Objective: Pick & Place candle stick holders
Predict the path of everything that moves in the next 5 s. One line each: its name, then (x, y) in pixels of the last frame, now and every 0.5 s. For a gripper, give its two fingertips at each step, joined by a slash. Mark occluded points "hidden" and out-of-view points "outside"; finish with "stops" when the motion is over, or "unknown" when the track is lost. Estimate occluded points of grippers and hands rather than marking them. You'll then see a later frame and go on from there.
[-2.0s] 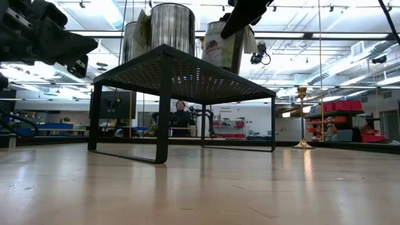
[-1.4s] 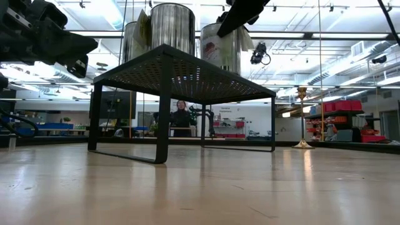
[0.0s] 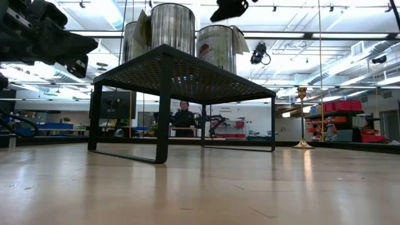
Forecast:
silver ribbed cylindrical candle holder: (216, 52) (216, 52) (216, 52) (216, 52) (215, 53) (208, 55) (204, 56) (202, 55) (194, 55) (187, 55) (186, 55)
robot's right gripper: (218, 4)/(212, 21) outside/(226, 13) (249, 31)/(243, 39) (237, 40)/(237, 40) (233, 39)/(233, 39) (220, 44)/(220, 44) (226, 56)/(226, 56) (223, 61)/(223, 61) (212, 53)/(212, 53) (204, 46)/(204, 46) (214, 56)/(214, 56)

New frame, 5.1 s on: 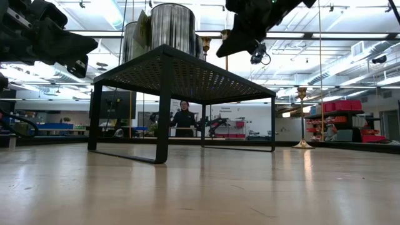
robot's right gripper: (217, 56)/(217, 56) (238, 62)/(238, 62) (253, 87)/(253, 88) (265, 86)/(268, 87) (277, 79)/(287, 82) (278, 75)/(292, 78) (290, 83)/(305, 83) (290, 96)/(305, 95) (290, 98)/(304, 97) (293, 98)/(302, 97) (294, 98)/(301, 97)

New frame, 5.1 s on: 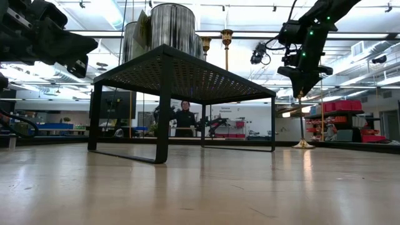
gold candlestick holder: (302, 119) (300, 110) (300, 104) (302, 100) (303, 96) (300, 82) (296, 66) (290, 54) (281, 54) (279, 54) (272, 51)
robot's right gripper: (294, 98)/(301, 97) (294, 90)/(301, 90) (301, 79)/(307, 81) (302, 73)/(307, 76) (300, 69)/(304, 72) (297, 66)/(300, 70) (298, 40)/(301, 44) (288, 25)/(291, 30) (280, 25)/(282, 30) (278, 24)/(280, 29) (272, 19)/(273, 25)

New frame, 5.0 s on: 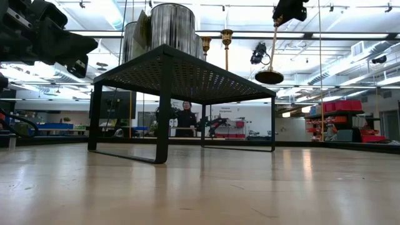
gold candlestick holder: (273, 51) (266, 52) (262, 52) (253, 52) (252, 53) (252, 53) (251, 53) (250, 53) (249, 53) (251, 51) (252, 50)
robot's right gripper: (273, 19)/(274, 25) (265, 20)/(266, 27) (260, 13)/(261, 19) (247, 22)/(248, 27) (246, 24)/(248, 28) (246, 24)/(247, 29) (241, 24)/(243, 29) (239, 23)/(240, 28) (238, 23)/(241, 29) stops

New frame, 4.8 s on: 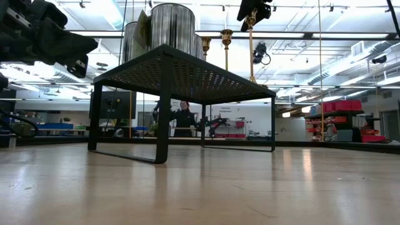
robot's right gripper: (238, 21)/(242, 31) (245, 9)/(248, 22) (267, 6)/(268, 18) (275, 35)/(274, 45) (268, 61)/(268, 65) (268, 78)/(268, 78) (264, 85)/(264, 85) (264, 82)/(264, 82) (270, 53)/(270, 53) (278, 47)/(278, 47) (290, 55)/(289, 56)

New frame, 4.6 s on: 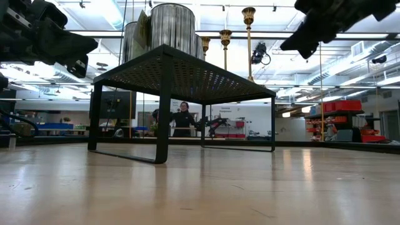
robot's right gripper: (281, 47)/(281, 47) (291, 61)/(290, 61) (284, 51)/(284, 51) (284, 51)/(283, 51) (293, 68)/(293, 68) (303, 83)/(303, 83) (310, 95)/(310, 95) (310, 82)/(310, 83) (313, 71)/(312, 71) (316, 56)/(316, 56) (321, 52)/(321, 52)

